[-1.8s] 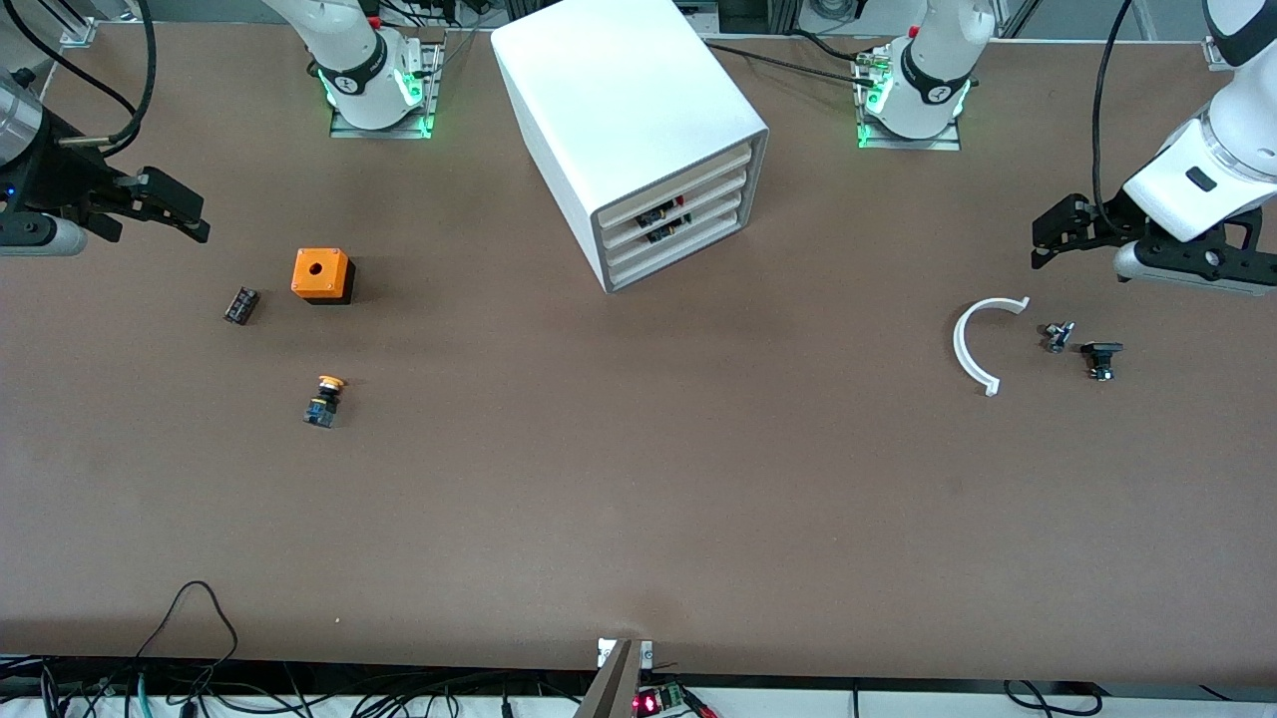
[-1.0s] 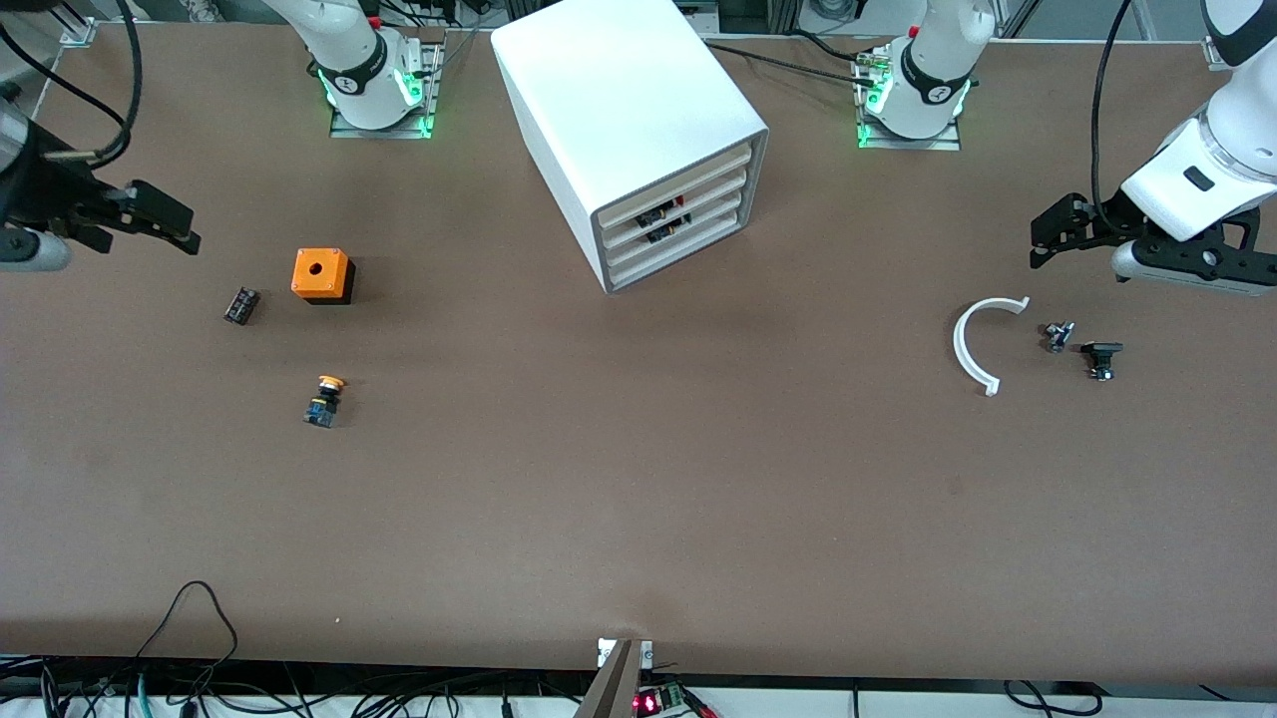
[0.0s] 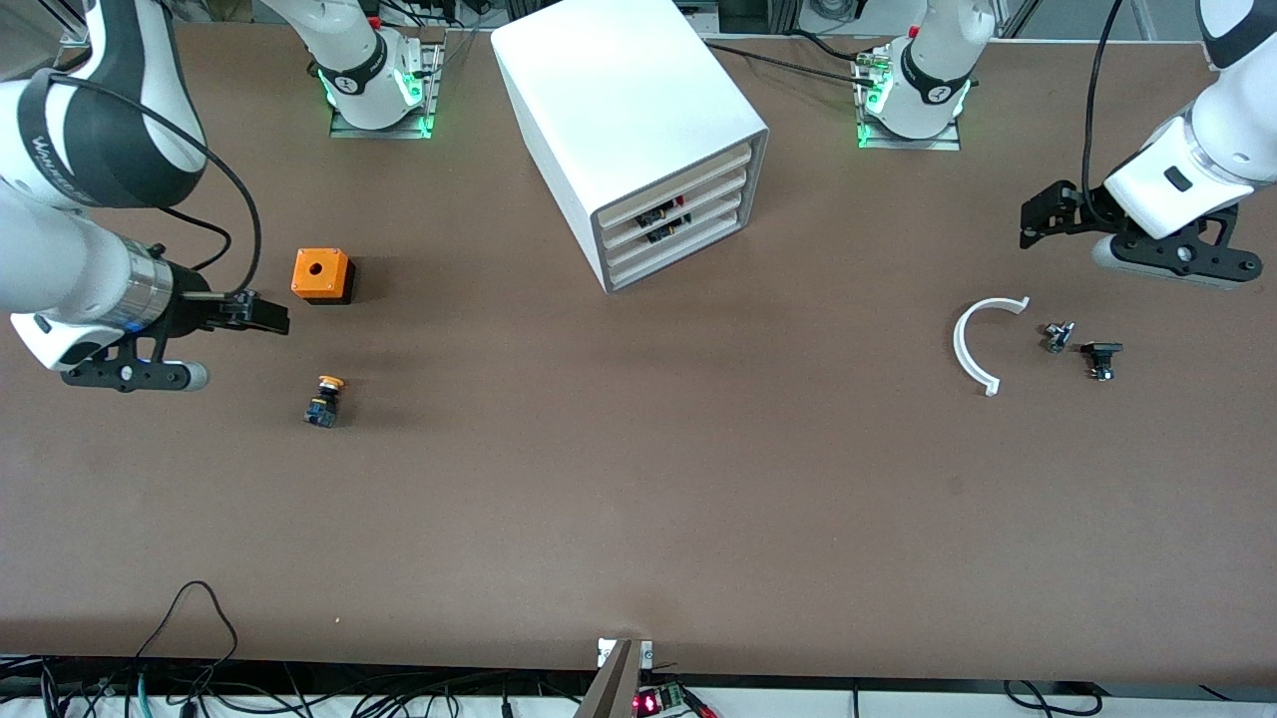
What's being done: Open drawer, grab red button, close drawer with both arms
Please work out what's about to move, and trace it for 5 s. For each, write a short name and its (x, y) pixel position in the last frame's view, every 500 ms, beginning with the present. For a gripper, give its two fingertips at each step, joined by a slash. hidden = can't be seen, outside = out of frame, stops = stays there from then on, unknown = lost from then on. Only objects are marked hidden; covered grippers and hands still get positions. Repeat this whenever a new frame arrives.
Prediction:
white drawer: (645, 158) (645, 158) (645, 158) (645, 158) (645, 158) (645, 158) (645, 158) (645, 158) (657, 175) (683, 216) (694, 235)
red push button: (660, 209) (660, 209) (660, 209) (660, 209) (660, 209) (660, 209) (660, 209) (660, 209) (675, 224) (703, 264) (713, 281)
robot's left gripper: (1023, 242)/(1100, 256) (963, 197)/(1024, 225) (876, 219)/(904, 254) (796, 222)/(810, 253) (764, 210)/(770, 238) (728, 201)/(729, 222) (712, 188)/(713, 203) (705, 186)/(706, 191) (713, 200)/(713, 204) (753, 249)/(754, 253) (762, 267)/(764, 275)
robot's right gripper: (214, 323)/(283, 327) (310, 318)/(369, 341) (380, 321)/(427, 358) (428, 331)/(464, 378) (470, 340)/(499, 390) (478, 344)/(505, 395) (485, 353)/(510, 405) (540, 349)/(562, 406) (609, 330)/(634, 385) (654, 307)/(684, 358) (688, 279)/(722, 323)

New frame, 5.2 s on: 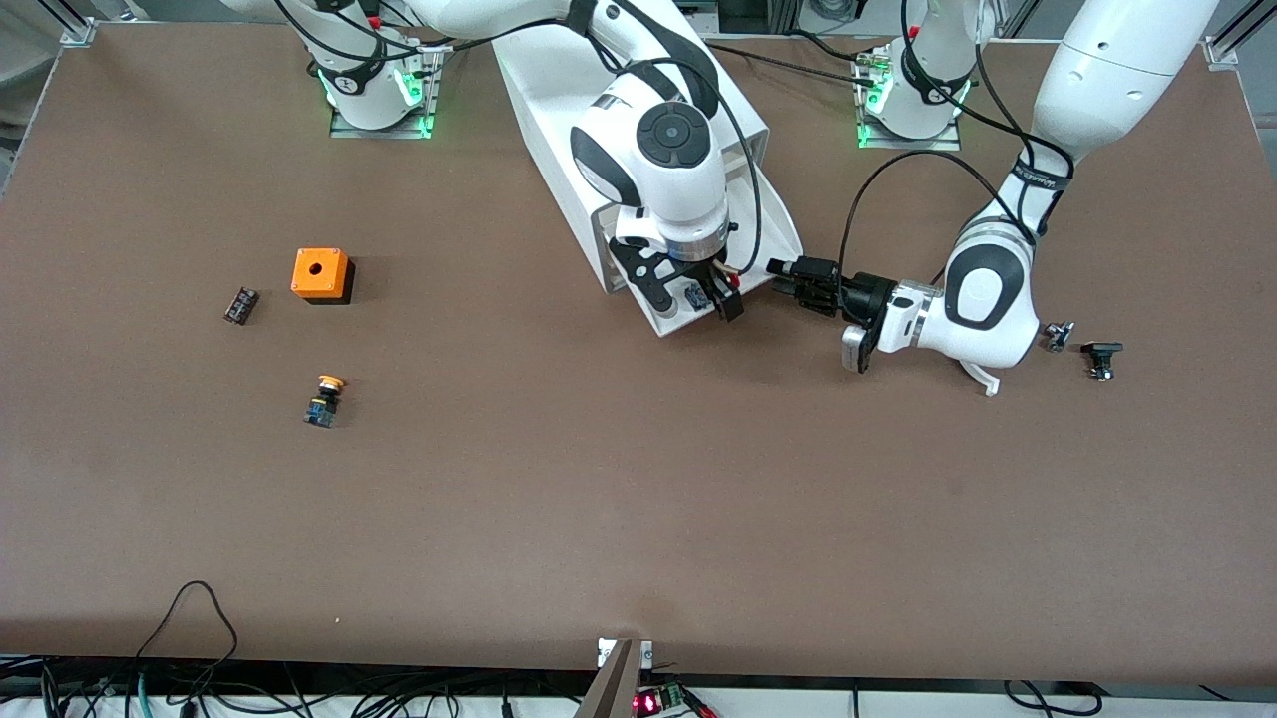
white drawer: (696, 239) (696, 239) (696, 239) (696, 239) (696, 239) (696, 239) (696, 239) (684, 224) (667, 197) (648, 165) (646, 160)
red push button: (714, 285) (714, 287) (709, 289) (657, 323) (542, 363) (414, 401) (377, 418) stops
robot's left gripper: (768, 266)/(773, 283) (823, 261)/(832, 283) (895, 259)/(928, 276) (962, 277)/(1030, 296) (945, 318)/(1019, 327) (796, 355)/(860, 342) (733, 343)/(785, 323) (710, 310)/(760, 290) (676, 271)/(726, 250) (657, 246)/(706, 225) (653, 236)/(703, 216)
robot's right gripper: (688, 271)/(722, 314) (684, 275)/(711, 309) (688, 288)/(703, 306) (639, 324)/(658, 341) (516, 380)/(542, 387) (394, 422)/(421, 421) (359, 437)/(385, 434) (361, 425)/(384, 422) (362, 421)/(385, 419) (325, 427)/(379, 422) (260, 393)/(323, 387)

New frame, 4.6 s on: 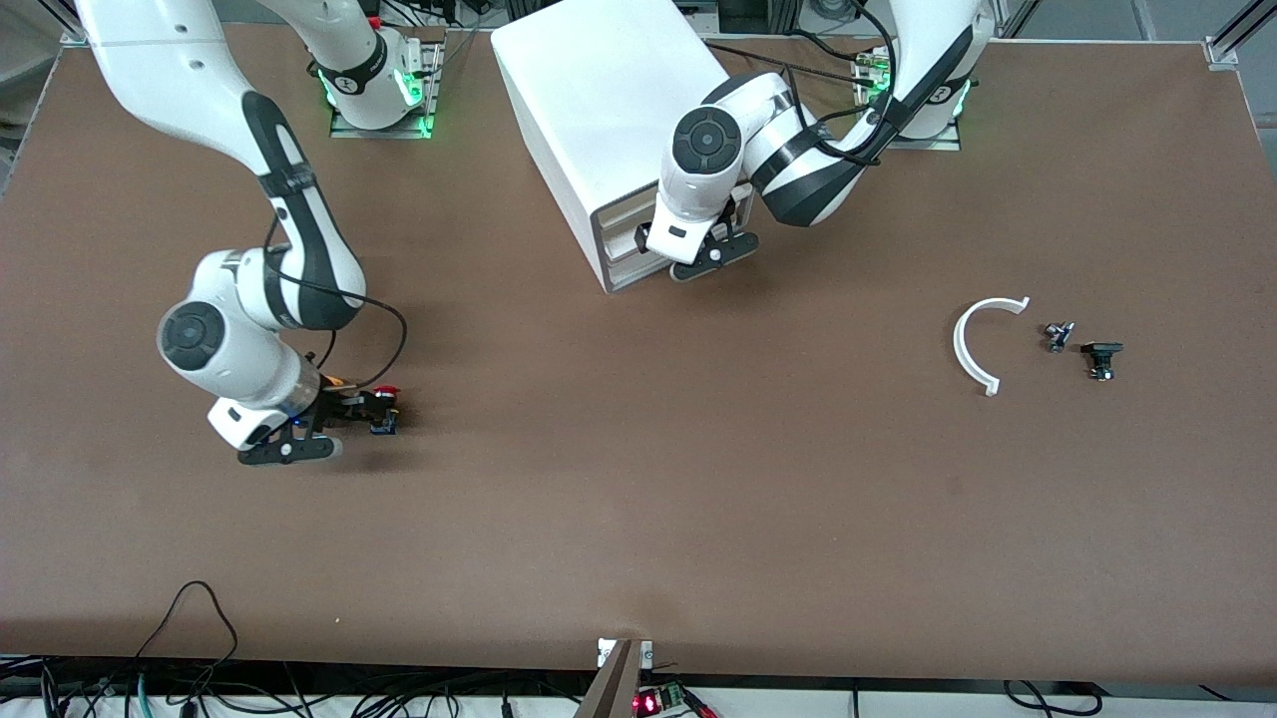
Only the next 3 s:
robot's left gripper: (656, 245)/(705, 224) (653, 236)/(703, 216) (657, 242)/(708, 222) (734, 273)/(796, 263) (869, 300)/(941, 306) (1001, 299)/(1077, 317) (1037, 263)/(1119, 277)
robot's right gripper: (319, 426)/(374, 422) (251, 386)/(315, 380) (181, 312)/(254, 307) (152, 264)/(226, 267) (131, 261)/(209, 262) stops

